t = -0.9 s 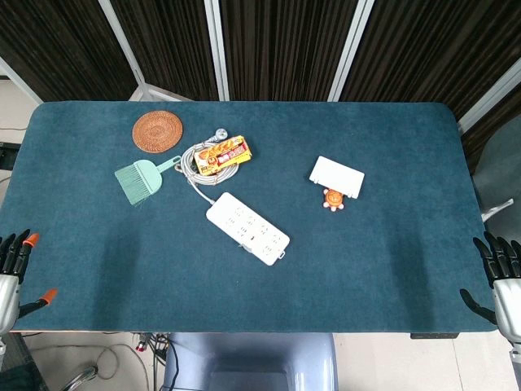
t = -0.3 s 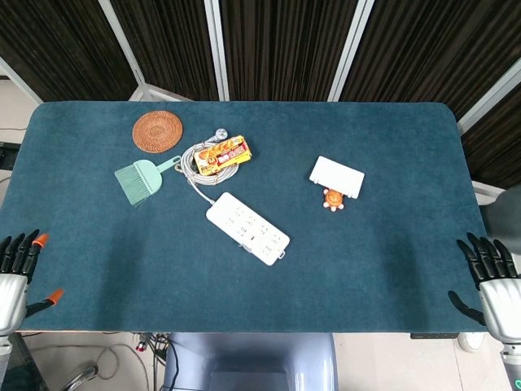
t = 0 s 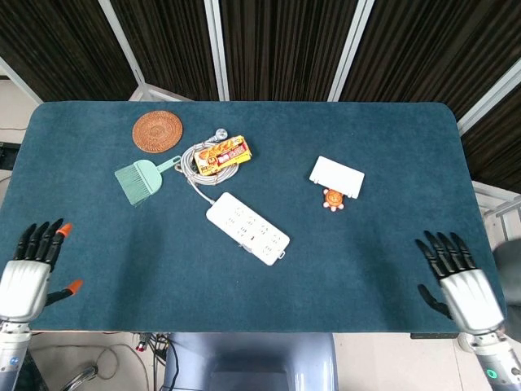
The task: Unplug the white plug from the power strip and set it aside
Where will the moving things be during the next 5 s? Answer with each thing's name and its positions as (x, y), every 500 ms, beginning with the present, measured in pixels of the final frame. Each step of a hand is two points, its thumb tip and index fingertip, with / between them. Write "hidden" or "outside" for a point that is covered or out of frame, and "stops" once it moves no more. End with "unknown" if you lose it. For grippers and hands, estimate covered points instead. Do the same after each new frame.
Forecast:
left robot hand: (81, 282)/(70, 226) (147, 261)/(155, 205) (186, 255)/(204, 201) (206, 255)/(229, 204) (218, 258)/(244, 210) (225, 257)/(252, 210) (226, 256)/(253, 209) (226, 255)/(253, 209) (230, 256)/(257, 213) (240, 255)/(262, 222) (246, 254)/(265, 227)
right robot hand: (420, 286)/(416, 240) (345, 281)/(322, 255) (304, 279)/(284, 258) (289, 275)/(270, 256) (283, 274)/(263, 256) (280, 275)/(260, 258) (279, 274)/(260, 257) (282, 272)/(263, 253) stops

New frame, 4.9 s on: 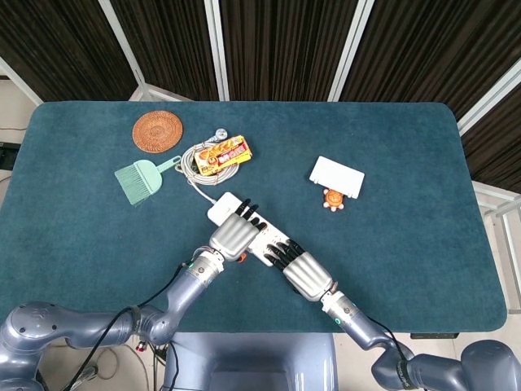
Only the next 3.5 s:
white plug adapter: (247, 239) (247, 239) (249, 239) (250, 236) (229, 227) (198, 222) (152, 228) (143, 228)
left robot hand: (245, 255)/(265, 226) (247, 253)/(265, 228) (249, 252)/(264, 229) (250, 248)/(265, 226) (228, 239)/(242, 214) (197, 234)/(210, 207) (151, 246)/(158, 206) (117, 274)/(113, 221)
right robot hand: (283, 275)/(265, 255) (283, 275)/(265, 255) (283, 275)/(265, 256) (284, 276)/(265, 257) (295, 264)/(274, 238) (317, 249)/(295, 217) (368, 254)/(354, 219) (429, 271)/(432, 227)

